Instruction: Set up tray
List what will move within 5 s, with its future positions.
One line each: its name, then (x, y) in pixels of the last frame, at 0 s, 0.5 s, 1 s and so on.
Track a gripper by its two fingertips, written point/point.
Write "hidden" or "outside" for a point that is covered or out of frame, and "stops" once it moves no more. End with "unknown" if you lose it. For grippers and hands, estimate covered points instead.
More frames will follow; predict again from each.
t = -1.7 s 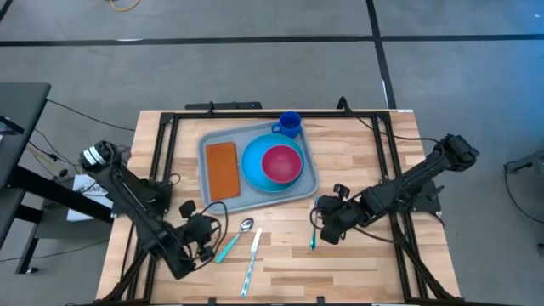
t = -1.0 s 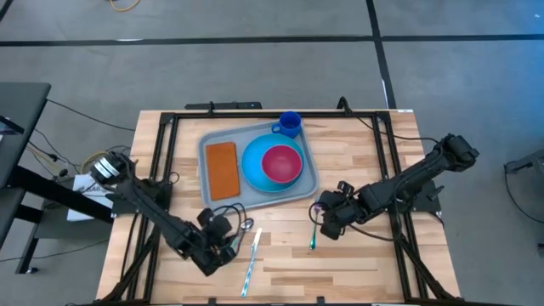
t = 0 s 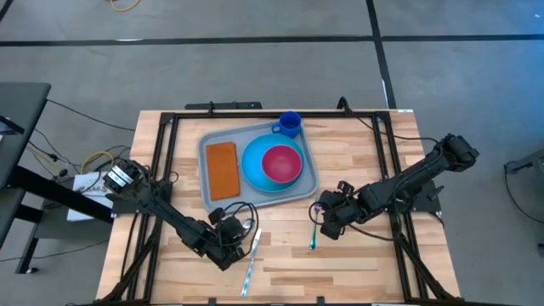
spoon with teal handle: (235, 240) (235, 242) (235, 240) (220, 198) (216, 177) (213, 170) stops
robot's left gripper: (240, 228)/(243, 235) (242, 228)/(244, 232) (246, 230)/(246, 230) (226, 187)/(226, 187) (219, 162)/(219, 162) (210, 160)/(211, 160) (216, 155)/(219, 156) (218, 163)/(221, 166) (220, 189)/(223, 191) (236, 204)/(239, 206) (256, 195)/(258, 199)
robot's right gripper: (323, 214)/(326, 205) (322, 213)/(325, 204) (321, 214)/(324, 205) (320, 214)/(323, 206) (319, 215)/(322, 207) (319, 215)/(322, 207) (318, 213)/(321, 204) (330, 213)/(334, 206) (318, 212)/(321, 204) (324, 203)/(328, 196) (332, 193)/(336, 185)

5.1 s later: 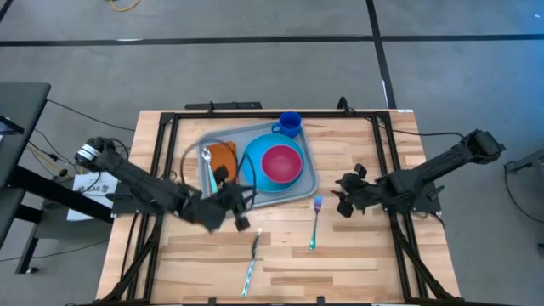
iridescent fork: (315, 222) (315, 222) (315, 222) (315, 222) (314, 225) (313, 233) (312, 237) stops
robot's left gripper: (257, 187)/(259, 191) (270, 191)/(270, 195) (270, 190)/(271, 194) (269, 195)/(270, 198) (268, 203)/(269, 207) (268, 203)/(269, 206) (274, 218)/(274, 221) (301, 234)/(301, 239) (306, 229)/(308, 234) (304, 230)/(306, 236) (306, 224)/(308, 230)
robot's right gripper: (332, 191)/(335, 183) (330, 193)/(331, 186) (326, 192)/(330, 186) (316, 199)/(320, 194) (310, 203)/(313, 197) (309, 207)/(309, 207) (307, 206)/(307, 206) (303, 206)/(303, 206) (302, 206)/(302, 206) (302, 210)/(302, 210) (299, 211)/(299, 211)

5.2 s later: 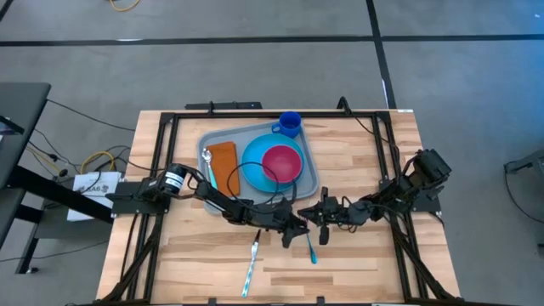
iridescent fork: (309, 235) (309, 237) (308, 238) (296, 231) (267, 210) (250, 193) (234, 178) (221, 165) (218, 164) (216, 163) (222, 165)
robot's left gripper: (308, 225)/(309, 231) (311, 230)/(312, 233) (312, 233)/(312, 234) (310, 239)/(310, 239) (283, 219)/(283, 219) (245, 184)/(245, 184) (228, 166)/(228, 166) (226, 165)/(226, 165) (222, 157)/(223, 157) (215, 148)/(219, 152) (211, 149)/(215, 152)
robot's right gripper: (298, 212)/(298, 212) (297, 212)/(297, 212) (301, 222)/(301, 220) (305, 229)/(304, 223) (316, 239)/(314, 232) (315, 241)/(313, 234) (312, 237)/(311, 231) (310, 234)/(309, 228) (306, 226)/(305, 220) (304, 224)/(304, 217) (303, 222)/(302, 216)

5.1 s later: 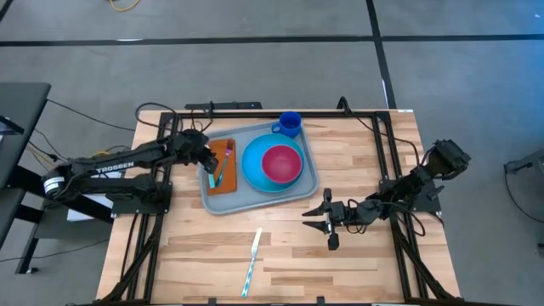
robot's left gripper: (211, 150)/(216, 154) (219, 157)/(223, 160) (226, 159)/(230, 162) (227, 158)/(227, 159) (226, 152)/(226, 152) (219, 155)/(220, 155) (216, 157)/(218, 156) (233, 159)/(236, 159) (250, 230)/(252, 232) (250, 263)/(252, 267) (251, 255)/(254, 258)

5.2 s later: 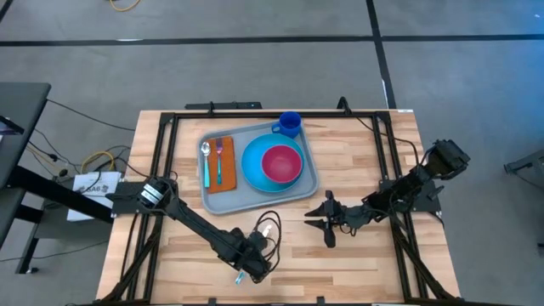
knife with light blue handle: (253, 254) (244, 227) (235, 200) (225, 173) (229, 164) (233, 155) (231, 154) (230, 155) stops
robot's left gripper: (250, 253)/(253, 256) (251, 244)/(251, 244) (234, 206)/(234, 206) (223, 171)/(224, 171) (227, 158)/(227, 158) (229, 153)/(230, 153) (230, 151)/(233, 151) (230, 150)/(233, 150) (225, 157)/(228, 157) (225, 161)/(228, 161) (228, 166)/(231, 166)

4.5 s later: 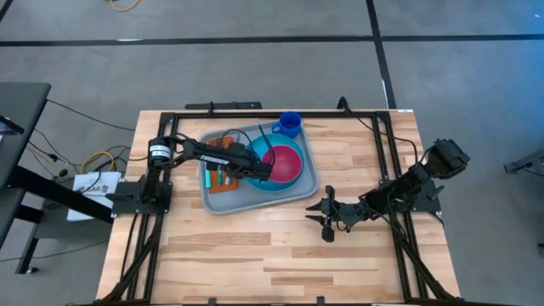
pink bowl: (281, 164) (283, 165) (280, 168) (280, 173) stops
robot's left gripper: (225, 161)/(228, 161) (228, 166)/(231, 166) (226, 168)/(229, 169) (227, 169)/(230, 170) (226, 170)/(227, 170) (221, 166)/(223, 166) (224, 165)/(227, 165) (224, 154)/(227, 155) (215, 138)/(218, 140) (184, 143)/(184, 143) (190, 159)/(190, 159)
robot's right gripper: (305, 216)/(306, 210) (305, 216)/(306, 210) (305, 216)/(306, 210) (306, 216)/(306, 210) (306, 216)/(306, 210) (306, 216)/(306, 210) (306, 216)/(306, 210) (305, 214)/(306, 208) (308, 182)/(311, 177) (306, 161)/(306, 161) (306, 170)/(306, 170)

